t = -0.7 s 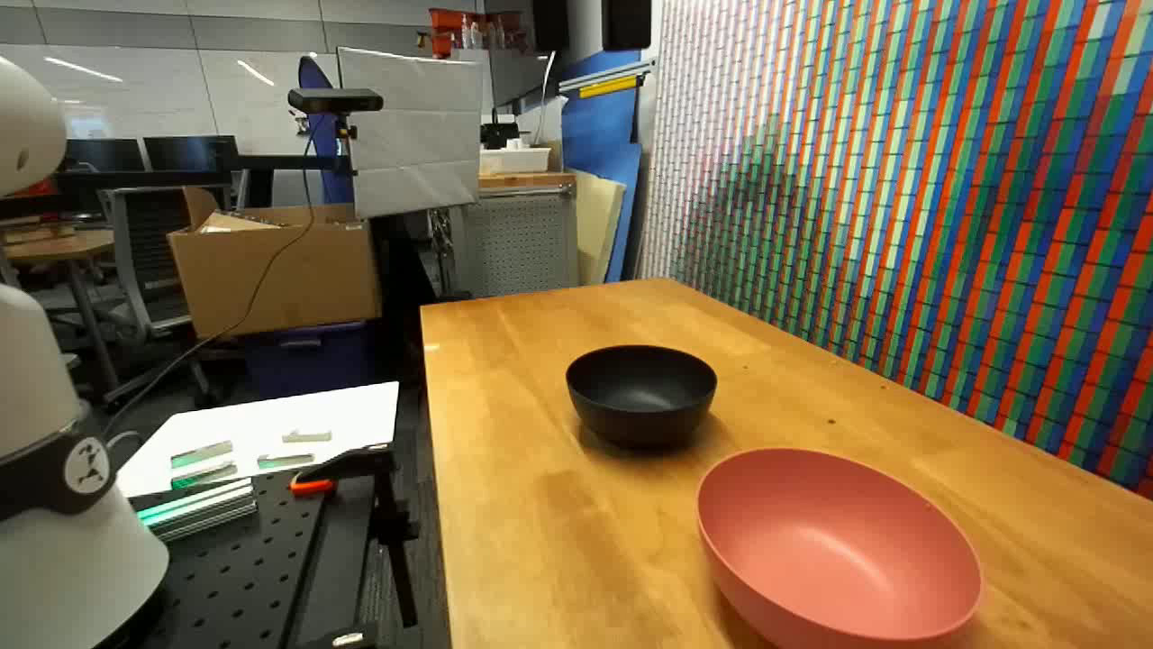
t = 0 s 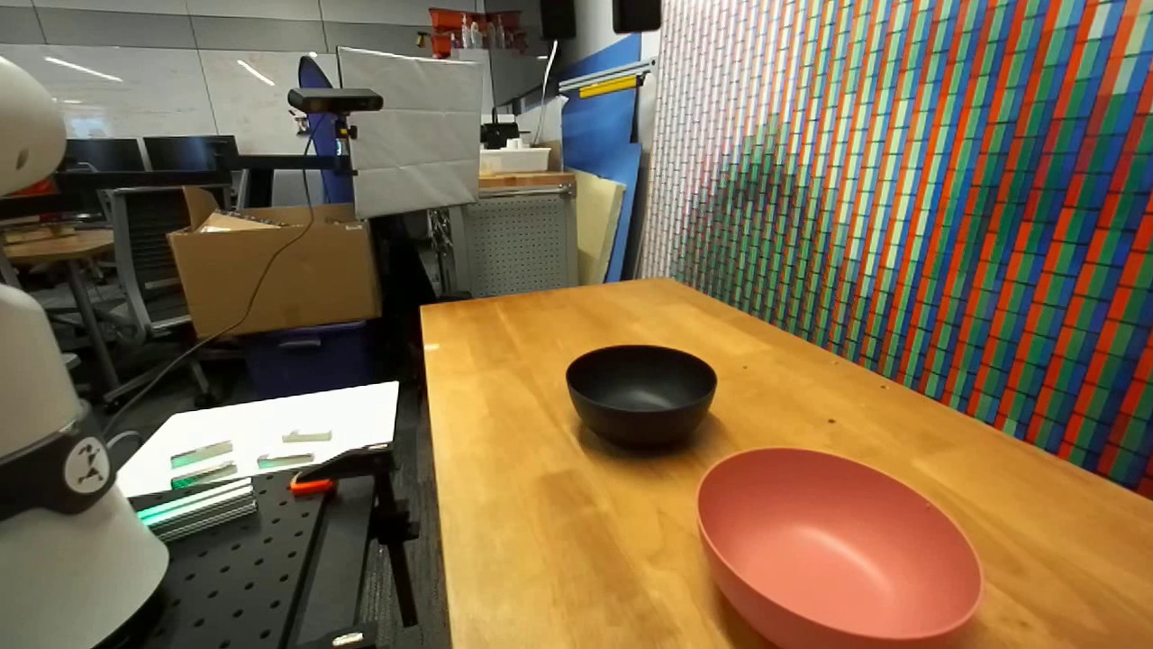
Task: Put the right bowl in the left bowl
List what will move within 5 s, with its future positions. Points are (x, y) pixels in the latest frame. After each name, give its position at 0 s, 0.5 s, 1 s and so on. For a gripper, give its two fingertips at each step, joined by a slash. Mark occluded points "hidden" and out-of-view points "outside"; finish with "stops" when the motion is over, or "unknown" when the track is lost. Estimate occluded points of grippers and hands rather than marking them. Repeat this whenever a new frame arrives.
pink bowl: (838, 555) (838, 555) (838, 555) (838, 555) (838, 555) (843, 559) (849, 570) (846, 497) (774, 421) (686, 348) (663, 349)
gripper: (639, 32)/(563, 43) (760, 64)/(666, 90) (794, 284)/(712, 275) (793, 415)/(719, 384) (783, 474)/(716, 433) (767, 501)/(727, 474) (753, 495)/(749, 493) (757, 454)/(755, 452) (705, 317)/(702, 316) (626, 302)/(624, 301) (591, 330)/(589, 329)

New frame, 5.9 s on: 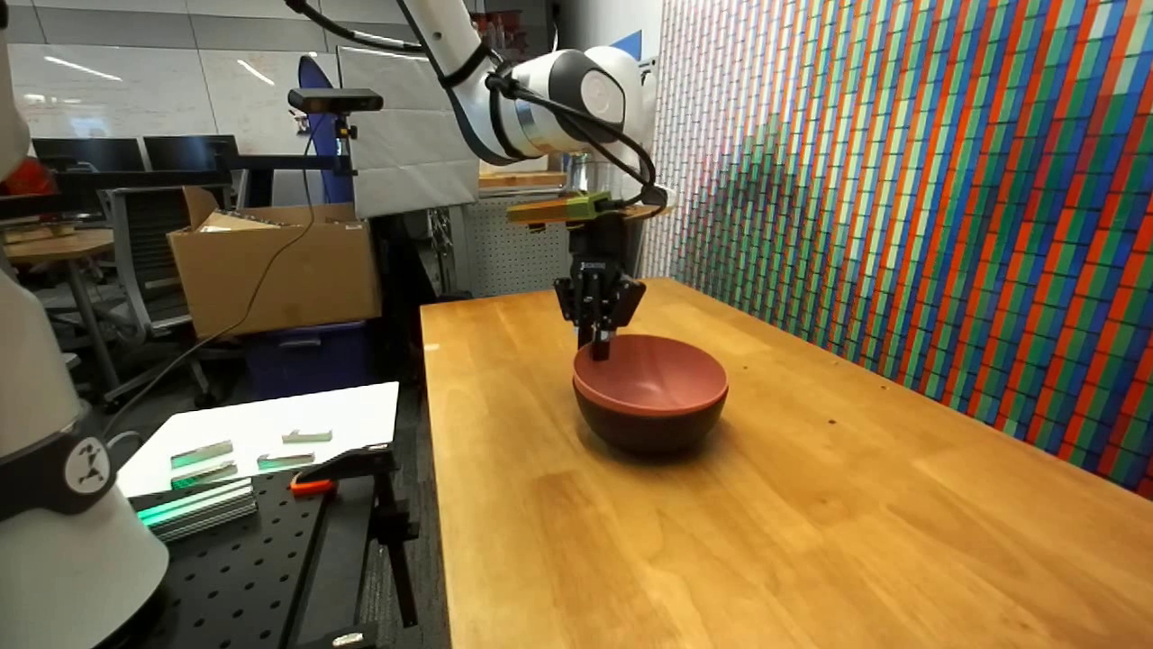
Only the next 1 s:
gripper: (601, 360)/(588, 357) (634, 335)/(592, 320) (730, 197)/(663, 197)

